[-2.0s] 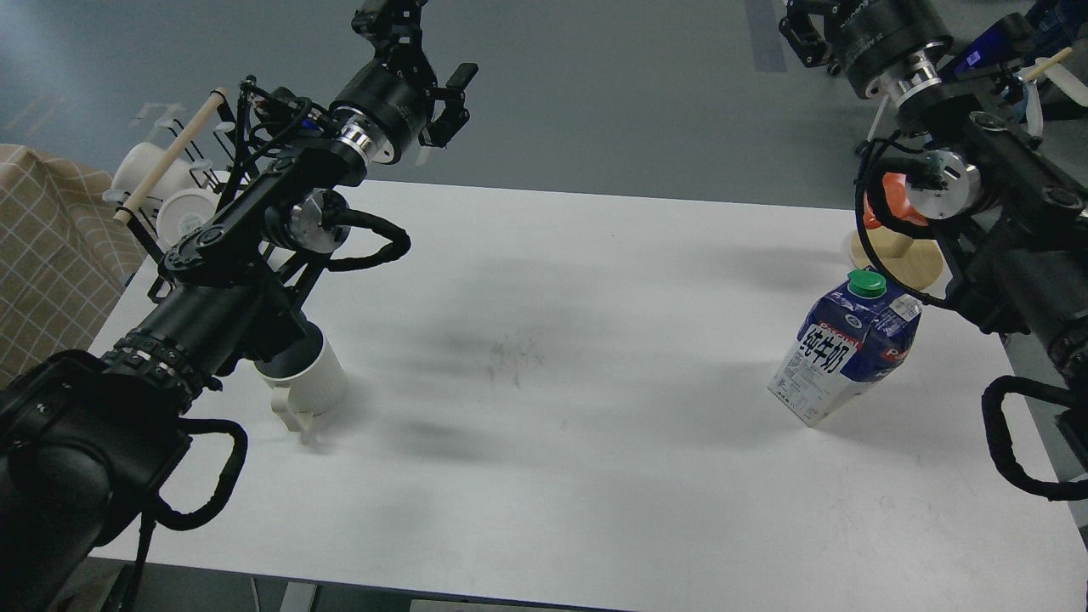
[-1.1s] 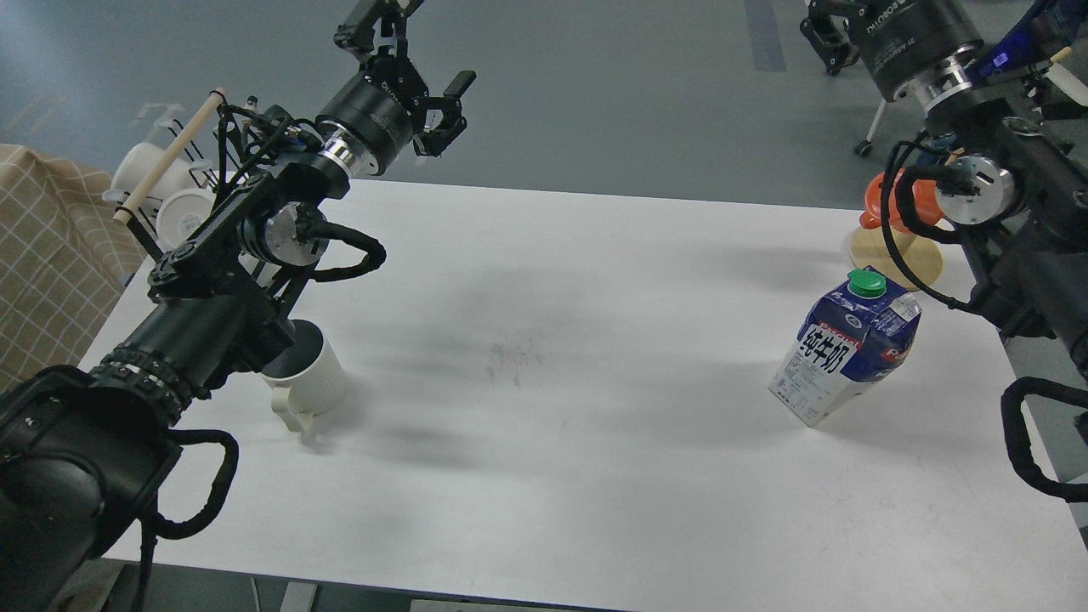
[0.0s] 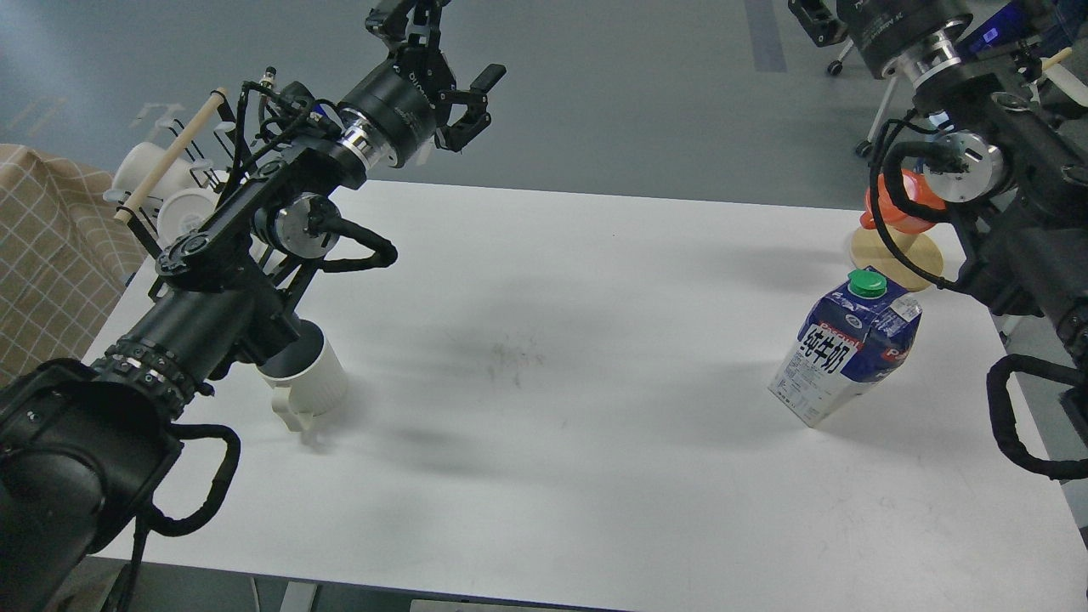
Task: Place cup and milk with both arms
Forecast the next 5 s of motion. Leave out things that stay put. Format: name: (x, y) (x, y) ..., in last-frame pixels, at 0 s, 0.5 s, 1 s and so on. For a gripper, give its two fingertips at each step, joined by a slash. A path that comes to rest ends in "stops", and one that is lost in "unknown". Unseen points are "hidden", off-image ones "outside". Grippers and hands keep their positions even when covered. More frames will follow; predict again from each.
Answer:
white mug with dark interior: (301, 372) (301, 372) (301, 372) (301, 372) (301, 372) (301, 372) (301, 372) (301, 372) (301, 372) (303, 371) (318, 354)
robot's left gripper: outside/(498, 66) outside/(521, 56) outside/(521, 79) (482, 44)/(481, 118) (386, 131)/(335, 147) (325, 278)/(265, 269) (312, 329)/(252, 320) (290, 339)/(228, 335) (298, 344)/(238, 341) (275, 349)/(275, 349) (272, 335)/(272, 335)

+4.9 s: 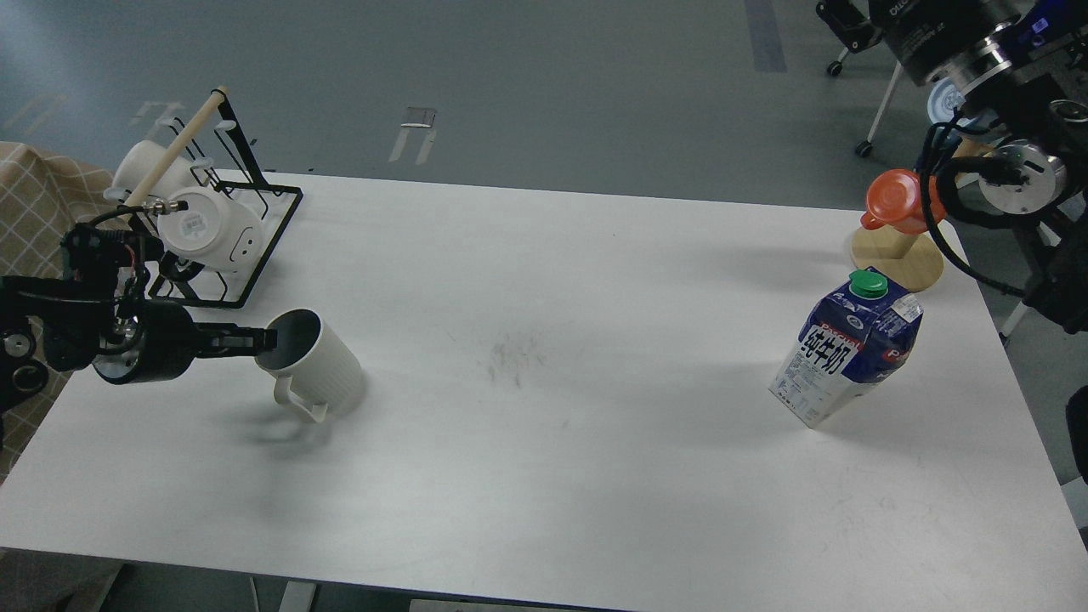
white mug with dark interior: (311, 364) (355, 305) (471, 283) (542, 311) (544, 334) (546, 352) (539, 360) stops
robot's left gripper: (271, 340)/(271, 340) (308, 279)/(308, 279) (430, 238)/(430, 238) (510, 279)/(510, 279) (529, 316)/(529, 316) (521, 319)/(521, 319) (514, 328)/(514, 328) (521, 336)/(507, 328) (539, 341)/(482, 310) (539, 56)/(472, 74) outside/(457, 36)

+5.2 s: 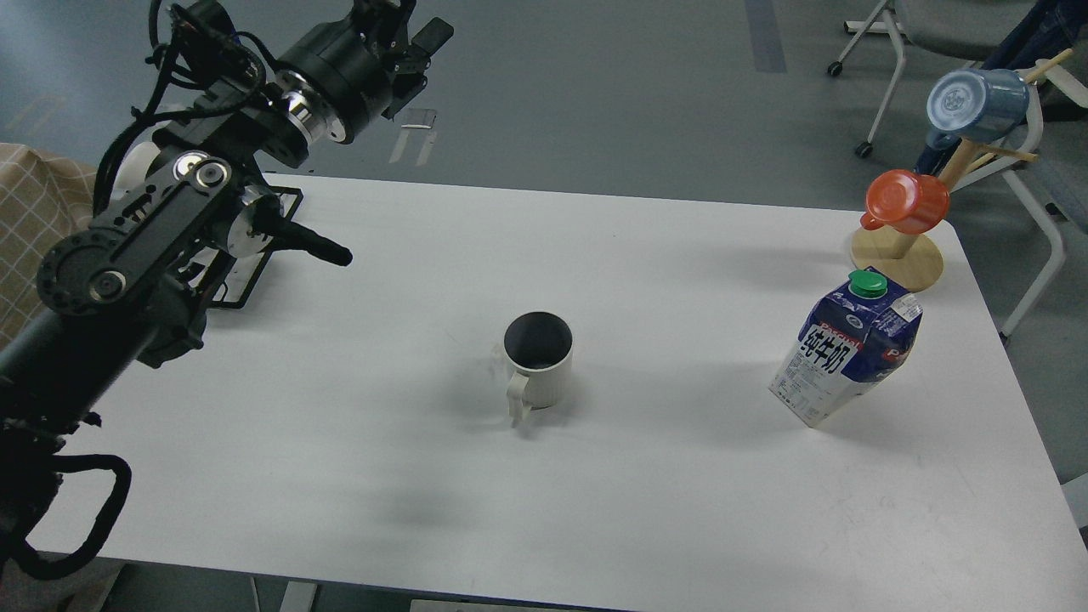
blue and white milk carton: (845, 347) (845, 347) (845, 347) (845, 347) (845, 347) (836, 343) (830, 342) (833, 275) (730, 284) (678, 294) (637, 304)
robot's left gripper: outside/(447, 24) outside/(396, 72) (421, 23)/(426, 93) (434, 28)/(440, 98) (434, 42)/(440, 111) (435, 46)/(441, 114) stops
robot's right gripper: outside (1086, 159)/outside (1016, 405)/(1083, 372) (915, 394)/(968, 355) (856, 375)/(905, 337) (819, 356)/(848, 334) (836, 347)/(836, 347) (842, 282)/(842, 282) (730, 288)/(730, 288) (672, 304)/(672, 304) (630, 307)/(630, 307)

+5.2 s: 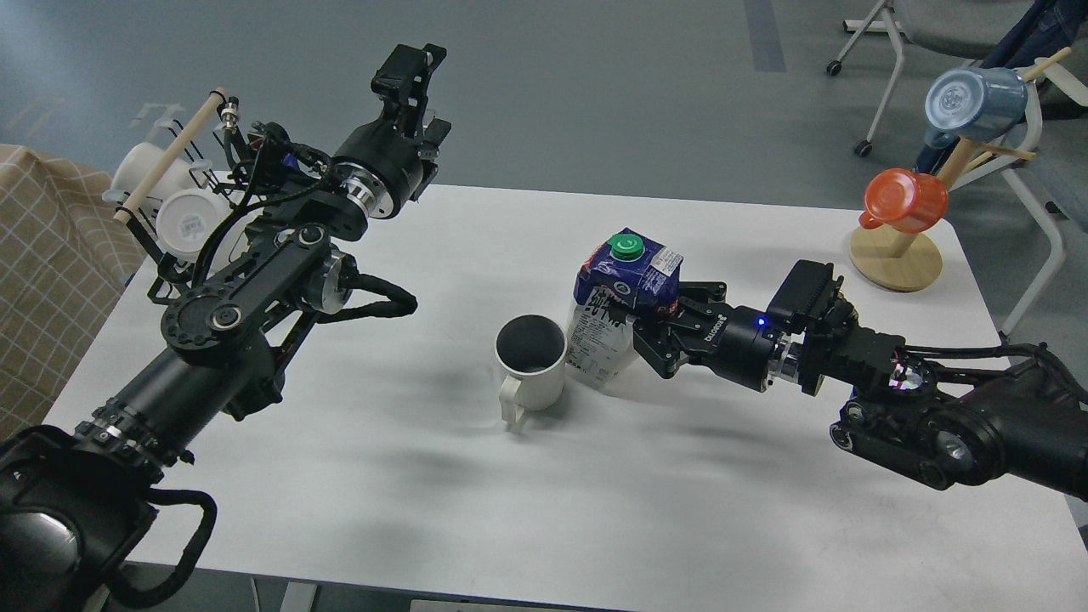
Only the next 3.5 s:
robot's left gripper: (438, 52)/(443, 120) (436, 51)/(441, 119) (433, 49)/(440, 117) (433, 46)/(439, 114) (434, 47)/(440, 116) (436, 38)/(443, 108) outside/(441, 72) (397, 3)/(435, 77)
robot's right gripper: (626, 308)/(627, 307) (627, 315)/(633, 308) (620, 338)/(658, 296) (650, 334)/(689, 293) (733, 383)/(770, 342) (955, 30)/(1001, 22) outside outside

